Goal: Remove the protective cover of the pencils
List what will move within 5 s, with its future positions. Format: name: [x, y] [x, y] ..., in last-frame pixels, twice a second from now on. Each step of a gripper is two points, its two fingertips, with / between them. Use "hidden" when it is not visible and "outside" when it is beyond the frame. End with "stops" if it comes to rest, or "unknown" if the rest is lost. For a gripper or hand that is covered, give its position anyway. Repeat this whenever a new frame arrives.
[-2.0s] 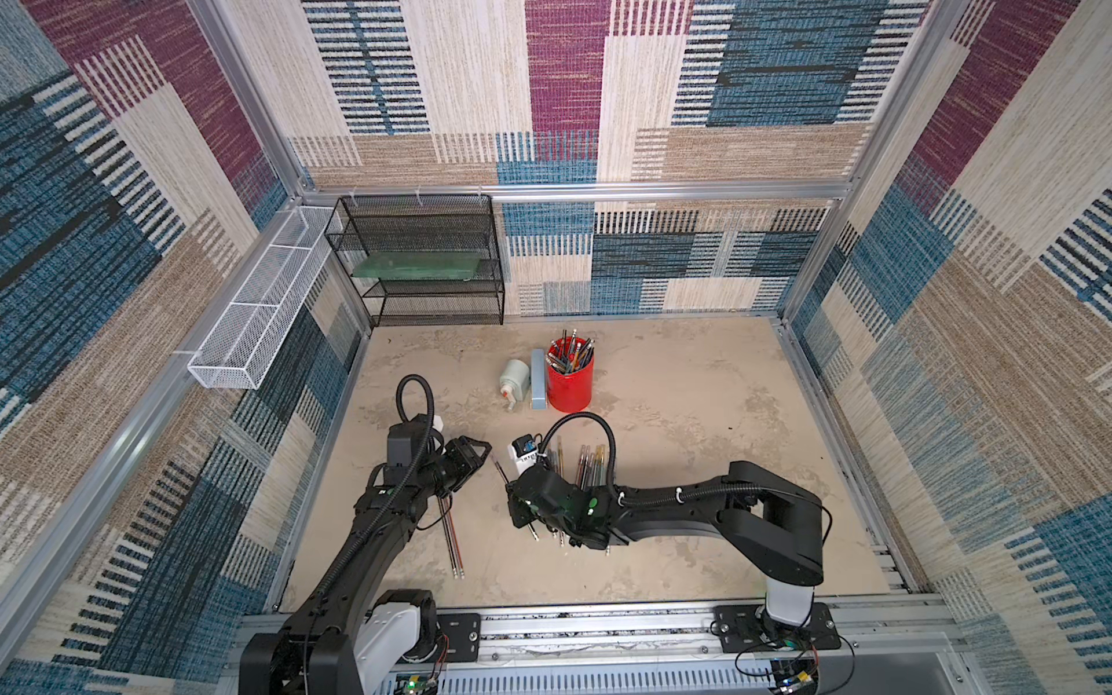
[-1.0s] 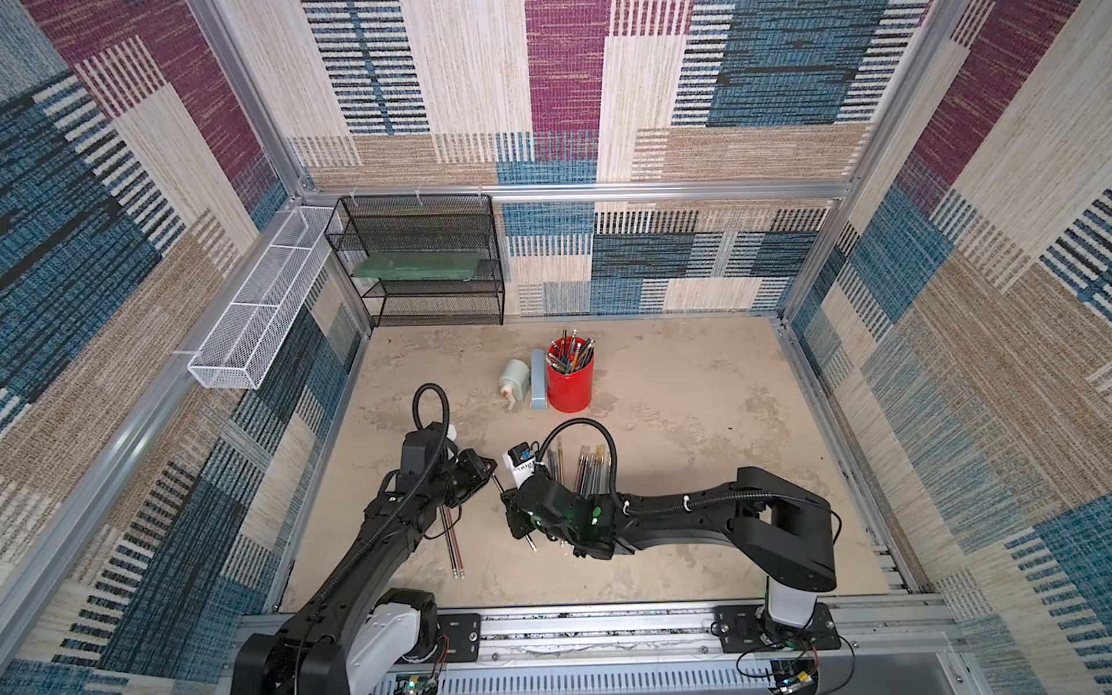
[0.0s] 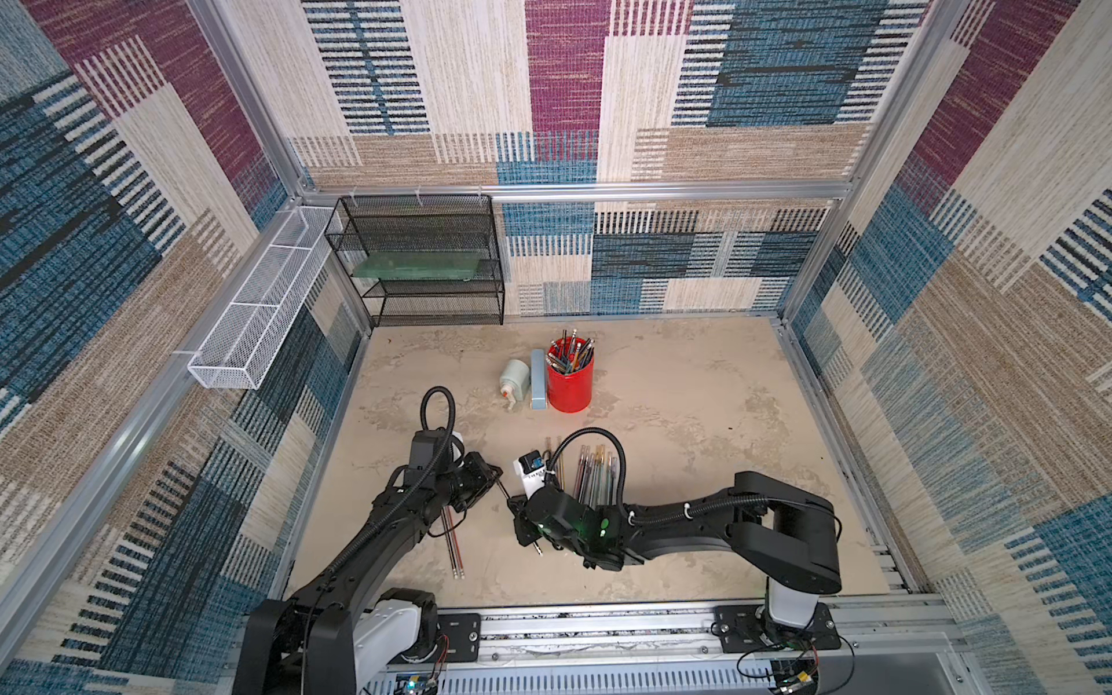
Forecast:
dark brown pencil: [518, 516] [518, 518] [518, 520] [511, 497] [514, 493] [515, 499] [518, 510] [521, 517] [517, 523] [512, 509] [504, 509]
translucent pencil cap: [497, 478] [495, 480] [495, 480] [483, 459] [492, 453] [496, 459] [499, 469] [500, 476] hidden hidden hidden
robot's left gripper: [496, 473]/[498, 470] [495, 474]/[497, 472] [494, 473]/[497, 471] [482, 450]/[485, 448] [491, 445]/[493, 443] [493, 450]/[496, 448] [496, 461]/[499, 459] [499, 468]/[501, 466] [471, 422]/[473, 420] [467, 407]/[470, 405] [465, 418]/[468, 417]
robot's right gripper: [508, 504]/[511, 502] [507, 506]/[510, 505] [509, 508]/[512, 507] [506, 520]/[527, 508] [495, 489]/[515, 479] [505, 493]/[508, 491] [507, 507]/[510, 506] [512, 513]/[515, 512] [504, 529]/[507, 528] [503, 509]/[506, 508] [499, 506]/[502, 505]

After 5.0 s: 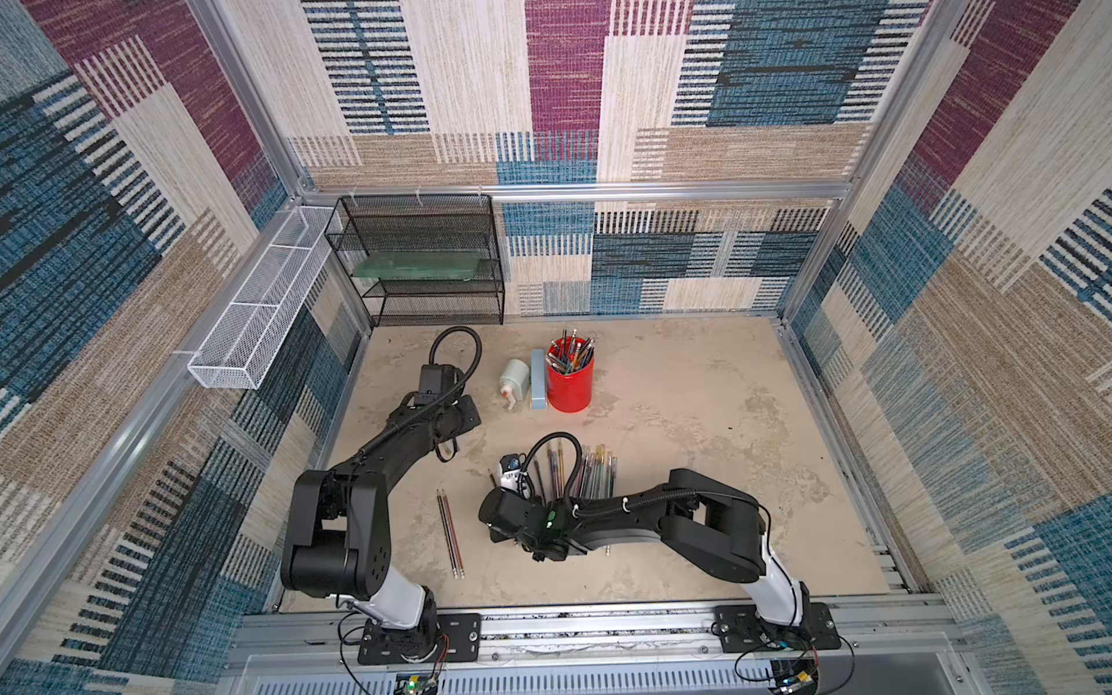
dark brown pencil: [504, 509] [501, 506] [498, 505] [497, 504] [495, 505] [490, 507] [480, 511] stops
robot's left gripper: [465, 418]/[468, 417] [466, 420]/[469, 418] [468, 417]/[471, 416] [472, 425]/[475, 423] [471, 429]/[475, 428] [470, 431]/[474, 429] [468, 432]/[475, 429] [467, 432]/[475, 430] [466, 432]/[472, 429] [456, 433]/[467, 428] [449, 435]/[464, 428]
robot's right gripper: [499, 506]/[502, 505] [495, 495]/[505, 493] [492, 497]/[506, 495] [516, 486]/[535, 483] [498, 497]/[520, 491] [482, 509]/[499, 503] [476, 514]/[487, 510] [470, 523]/[482, 518] [467, 516]/[487, 509] [519, 488]/[540, 483] [531, 478]/[547, 475]

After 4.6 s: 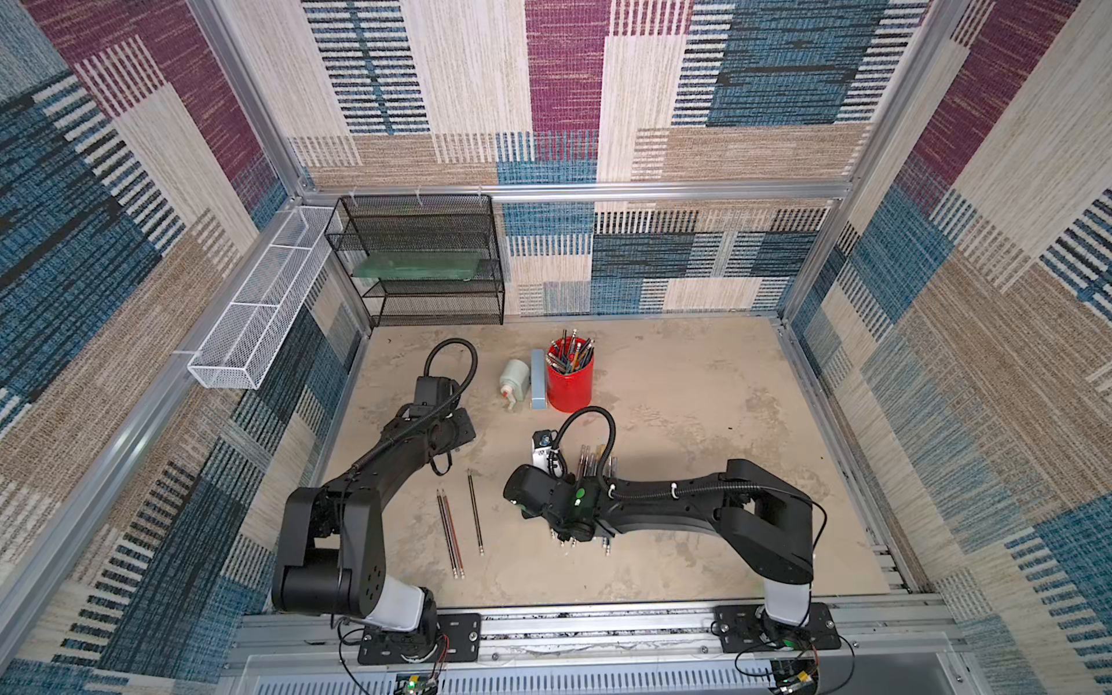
dark pencil with white end: [542, 497] [542, 497] [542, 497] [542, 497] [541, 498] [537, 502] [526, 504] [515, 502] [508, 501] stops
robot's left gripper: [454, 434]/[466, 429] [448, 435]/[465, 427] [445, 435]/[462, 426] [435, 439]/[456, 428] [433, 436]/[451, 426] [463, 452]/[480, 441] [480, 452]/[493, 442] [485, 453]/[496, 445] stops
robot's right gripper: [526, 483]/[545, 478] [531, 480]/[545, 477] [534, 487]/[545, 484] [535, 489]/[540, 488] [533, 488]/[536, 487] [532, 492]/[535, 491] [518, 489]/[521, 488] [506, 484]/[508, 483] [500, 482]/[503, 481] [495, 487]/[498, 486] [492, 491]/[503, 486]

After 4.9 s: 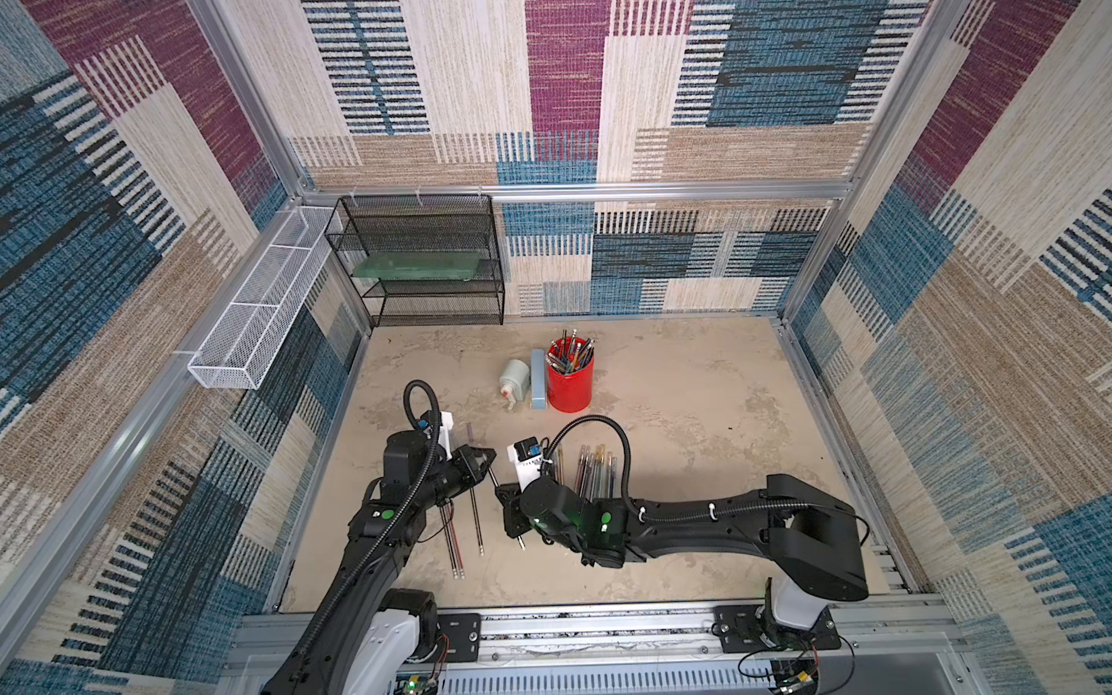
dark pencil with white end: [506, 507] [507, 509] [509, 511] [516, 518] [520, 513] [514, 511] [504, 515] [491, 515] [480, 516] [471, 518] [471, 518]
robot's left gripper: [491, 455]/[494, 452] [493, 453]/[495, 451] [494, 455]/[497, 453] [488, 453]/[490, 452] [476, 429]/[479, 427] [460, 417]/[464, 415] stops
robot's right gripper: [497, 490]/[500, 488] [489, 486]/[501, 481] [494, 492]/[497, 490] [502, 503]/[505, 501] [507, 495]/[510, 494] [506, 496]/[508, 496] [496, 502]/[499, 502] [480, 501]/[483, 501] [475, 500]/[483, 498] stops

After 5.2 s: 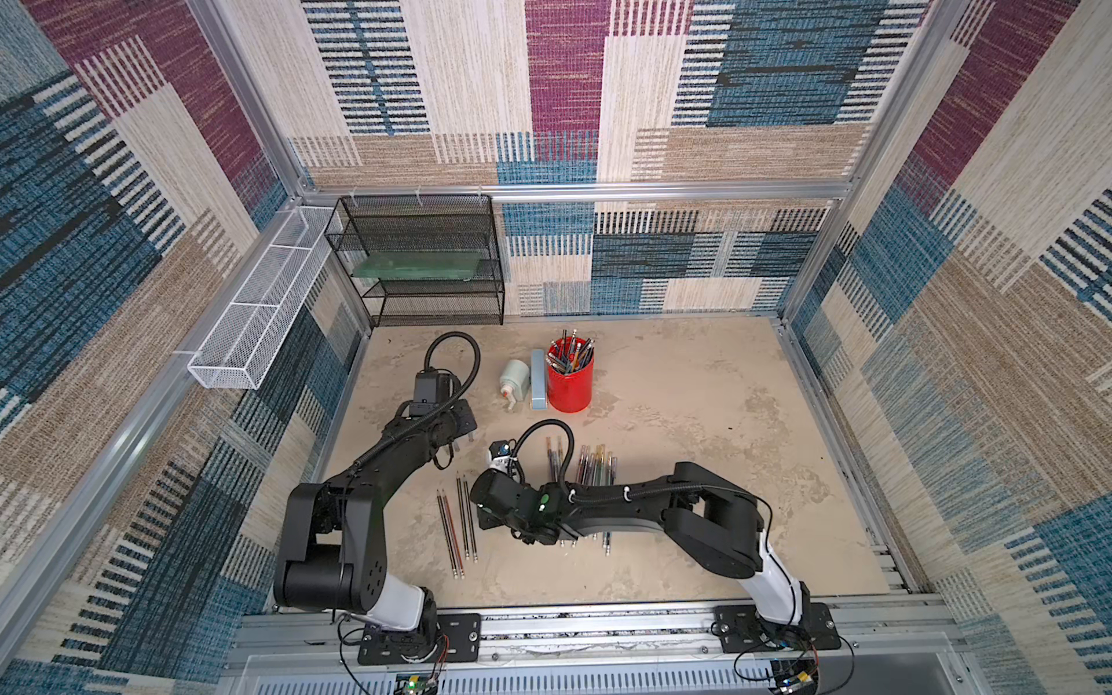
dark blue pencil: [554, 492] [554, 492] [554, 492] [554, 492] [554, 492] [554, 492] [554, 492] [554, 492] [551, 487] [541, 485] [527, 486]
robot's right gripper: [478, 498]/[495, 494] [528, 480]/[548, 478] [538, 476]/[557, 474] [536, 476]/[555, 474] [535, 476]/[555, 474] [535, 476]/[555, 474] [534, 474]/[554, 472] [537, 478]/[554, 476] [539, 481]/[556, 480] [536, 479]/[551, 478] [522, 478]/[540, 476]

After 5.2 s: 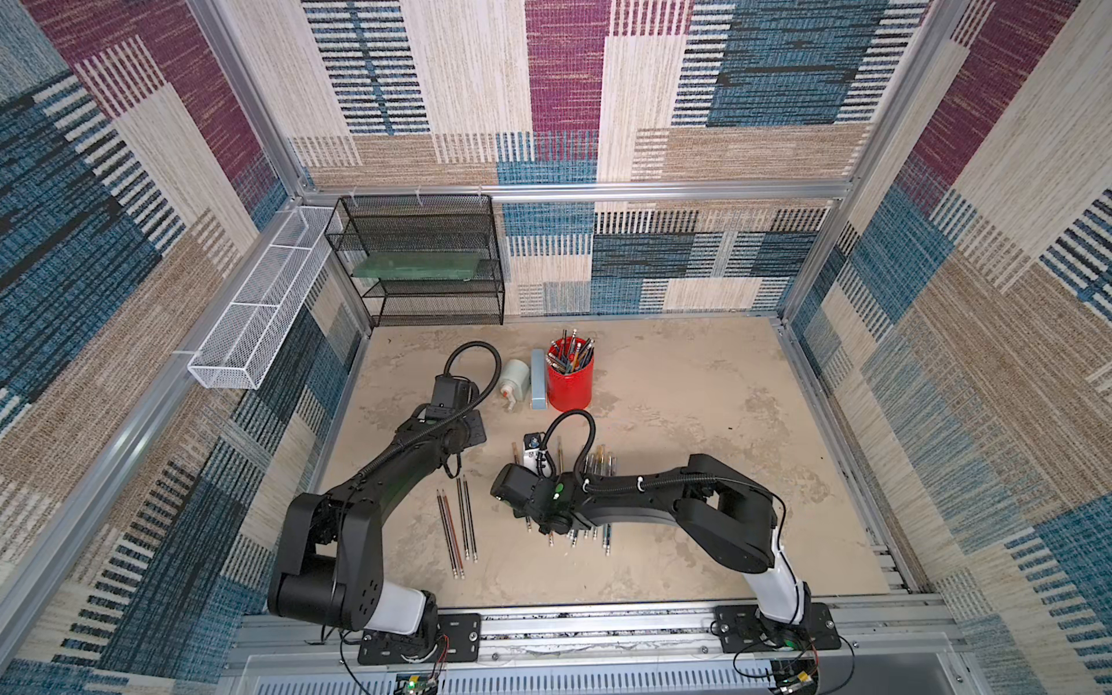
dark blue pencil: [521, 487] [493, 493] [480, 501] [473, 505] [473, 503] [474, 500] [481, 501] [502, 502] [519, 498] [519, 491] [514, 490]
robot's left gripper: [463, 431]/[472, 429] [462, 433]/[472, 430] [460, 432]/[471, 429] [459, 431]/[470, 428] [459, 431]/[469, 428] [458, 432]/[469, 429] [458, 434]/[469, 431] [453, 427]/[469, 419] [481, 447]/[498, 437] [495, 446]/[511, 436] [502, 443]/[511, 437]
robot's right gripper: [523, 485]/[539, 482] [518, 488]/[533, 485] [481, 505]/[501, 496] [472, 517]/[491, 507] [477, 512]/[492, 505] [476, 502]/[488, 497] [484, 499]/[486, 498] [507, 498]/[510, 497] [524, 496]/[527, 495] [518, 490]/[521, 489] [509, 486]/[512, 485]

